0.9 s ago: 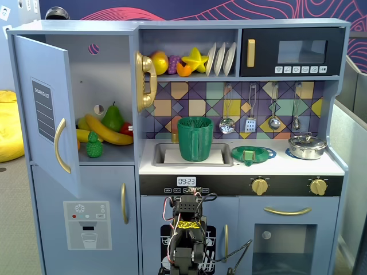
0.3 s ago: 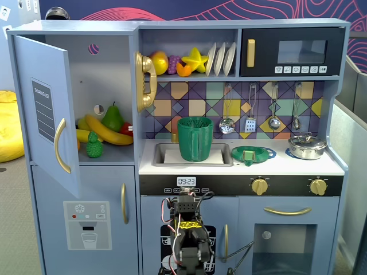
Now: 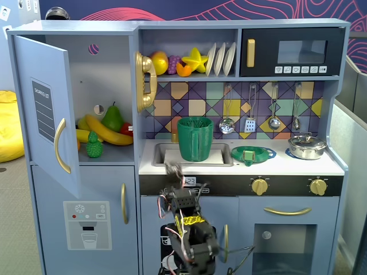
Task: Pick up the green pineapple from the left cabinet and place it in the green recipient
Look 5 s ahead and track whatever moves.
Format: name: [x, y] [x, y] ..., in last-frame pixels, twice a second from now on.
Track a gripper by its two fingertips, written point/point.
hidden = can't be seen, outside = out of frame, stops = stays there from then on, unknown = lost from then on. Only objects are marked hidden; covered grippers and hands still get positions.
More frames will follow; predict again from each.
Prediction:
green toy pineapple: [94, 146] [94, 146] [94, 146] [94, 146] [94, 146] [94, 146] [94, 145] [97, 142] [107, 135] hidden hidden
gripper: [166, 198]/[166, 198] [132, 159]/[134, 159] [116, 152]/[131, 148] [109, 145]/[127, 139] [108, 141]/[125, 134] [105, 139]/[122, 134] [96, 137]/[113, 132] [92, 137]/[98, 135] [99, 128]/[104, 125] [159, 110]/[165, 109] [186, 99]/[191, 99]

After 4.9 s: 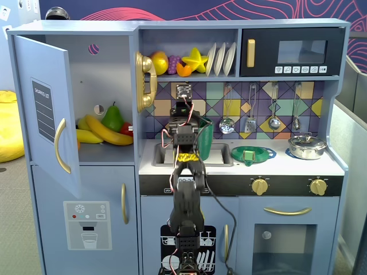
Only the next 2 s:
gripper: [183, 99]/[189, 99] [197, 104]/[202, 103] [199, 106]/[218, 104] [193, 147]/[208, 147] [190, 214]/[191, 214]

